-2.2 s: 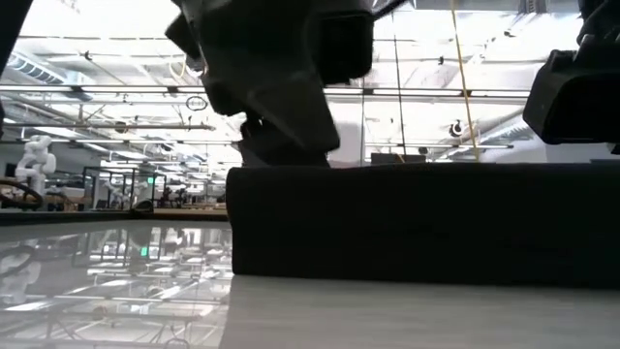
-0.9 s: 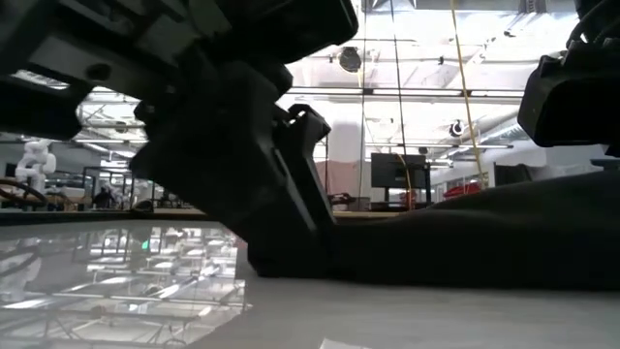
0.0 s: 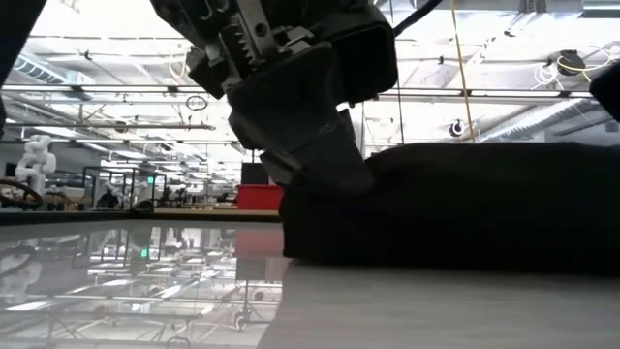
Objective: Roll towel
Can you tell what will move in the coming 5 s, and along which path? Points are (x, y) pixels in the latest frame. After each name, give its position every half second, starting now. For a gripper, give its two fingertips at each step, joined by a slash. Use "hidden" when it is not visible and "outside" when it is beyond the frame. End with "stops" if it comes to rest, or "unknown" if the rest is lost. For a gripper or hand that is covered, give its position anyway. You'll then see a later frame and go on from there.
black towel: (455, 207) (438, 218) (450, 215) (462, 211) (473, 210) (482, 212) (482, 217) (451, 232) (436, 234) (434, 231) (433, 227)
robot's left gripper: (361, 195)/(360, 192) (334, 205)/(333, 203) (339, 194)/(335, 178) (388, 120)/(361, 59) (365, 158)/(337, 169) (386, 211)/(364, 229) (377, 266)/(368, 272) (268, 309)/(264, 308) (237, 311)/(233, 310) (230, 312)/(226, 311) (286, 294)/(285, 293)
robot's right gripper: outside outside outside outside outside outside outside outside outside (616, 251)/(601, 251) (513, 256)/(512, 256)

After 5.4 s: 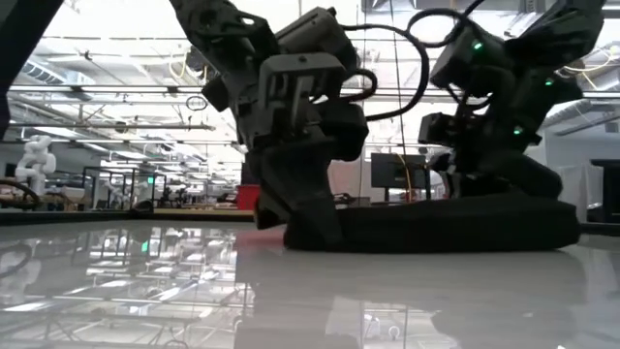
black towel: (432, 225) (432, 226) (431, 226) (437, 226) (464, 224) (480, 220) (480, 219) (486, 221) (489, 221) (488, 219) (486, 217)
robot's left gripper: (312, 277)/(313, 276) (312, 262)/(313, 260) (312, 257)/(312, 255) (312, 253)/(312, 251) (361, 217)/(363, 207) (393, 135)/(384, 100) (381, 140)/(357, 158) (383, 200)/(372, 224) (376, 237)/(371, 246) (352, 221)/(350, 219) (381, 172)/(380, 170)
robot's right gripper: (455, 247)/(455, 246) (467, 152)/(450, 156) (538, 182)/(494, 181) (549, 246)/(527, 243) (600, 245)/(598, 246) outside outside outside outside outside outside/(605, 83)

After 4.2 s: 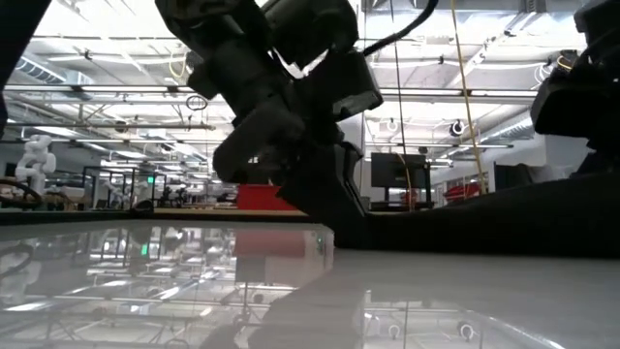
black towel: (489, 221) (487, 218) (485, 216) (486, 217) (485, 220) (489, 221) (500, 220) (511, 218) (518, 215) (486, 210) (474, 209)
robot's left gripper: (362, 253)/(361, 254) (362, 192)/(362, 190) (390, 196)/(391, 193) (392, 201)/(393, 199) (393, 211)/(395, 199) (397, 179)/(398, 130) (418, 114)/(400, 100) (420, 192)/(411, 211) (427, 233)/(425, 244) (354, 245)/(352, 245) (363, 157)/(362, 153)
robot's right gripper: outside outside/(604, 109) outside outside outside outside outside outside outside outside outside

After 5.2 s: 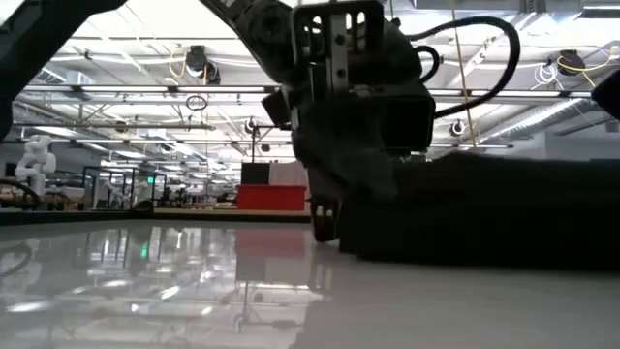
black towel: (480, 210) (481, 207) (480, 216) (481, 222) (486, 232) (487, 236) (469, 230) (435, 229) (400, 228) (371, 227) (363, 224)
robot's left gripper: (383, 209)/(383, 205) (385, 220)/(386, 214) (406, 178)/(406, 138) (430, 97)/(397, 73) (425, 223)/(399, 245) (399, 256)/(397, 258) (357, 251)/(356, 250) (328, 256)/(325, 255) (290, 240)/(287, 239) (263, 233)/(258, 230) (279, 157)/(266, 137)
robot's right gripper: outside outside outside outside outside outside outside (603, 241)/(575, 238) (499, 241)/(494, 240) (462, 236)/(454, 235) (448, 122)/(436, 134)

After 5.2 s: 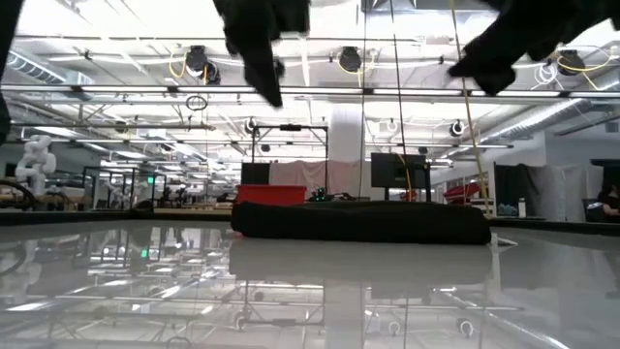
robot's left gripper: (278, 111)/(271, 90) (226, 36)/(230, 9) (163, 103)/(172, 73) (117, 170)/(127, 137) (100, 187)/(110, 154) (104, 168)/(115, 122) stops
robot's right gripper: (462, 61)/(448, 79) (526, 22)/(509, 43) (516, 81)/(503, 101) (515, 85)/(503, 107) stops

